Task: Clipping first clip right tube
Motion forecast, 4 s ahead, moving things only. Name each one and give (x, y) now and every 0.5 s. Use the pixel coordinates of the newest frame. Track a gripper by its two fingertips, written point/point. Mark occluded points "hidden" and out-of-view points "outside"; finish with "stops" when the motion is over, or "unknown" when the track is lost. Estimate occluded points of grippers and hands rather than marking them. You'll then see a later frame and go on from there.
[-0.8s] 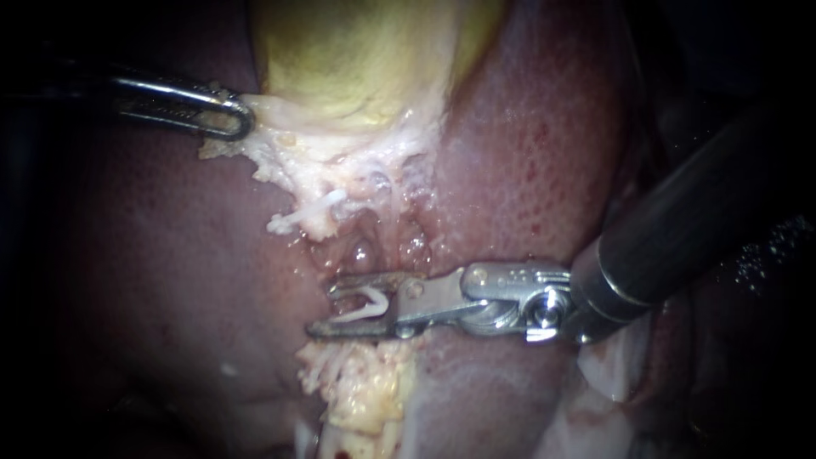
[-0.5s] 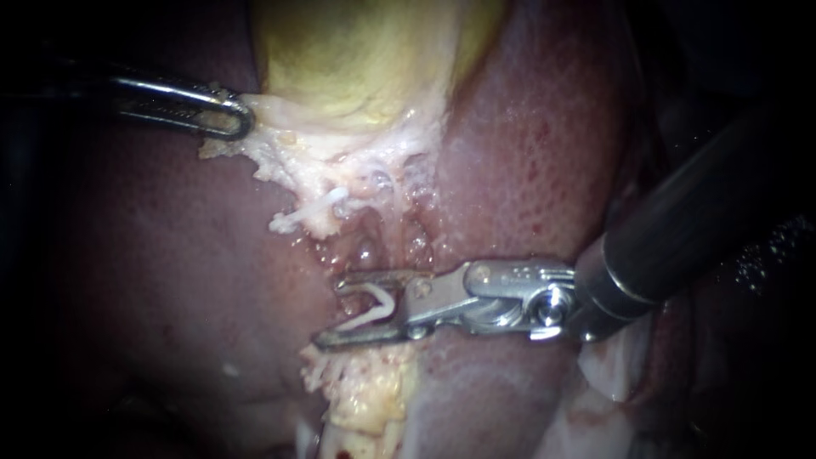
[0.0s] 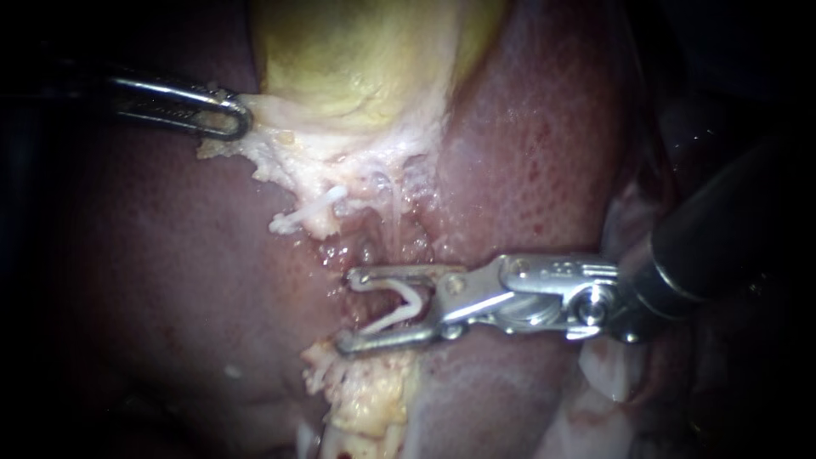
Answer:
white surgical clip: (395, 305) (422, 304) (448, 303) (447, 308) (416, 322) (405, 348) (402, 352) (394, 347) (388, 343)
right gripper: (351, 277)/(337, 343) (376, 276)/(367, 343) (401, 275)/(398, 343) (401, 282)/(400, 349) (373, 300)/(369, 363) (353, 323)/(357, 392) (347, 328)/(351, 399) (341, 332)/(343, 374) (337, 335)/(337, 356)

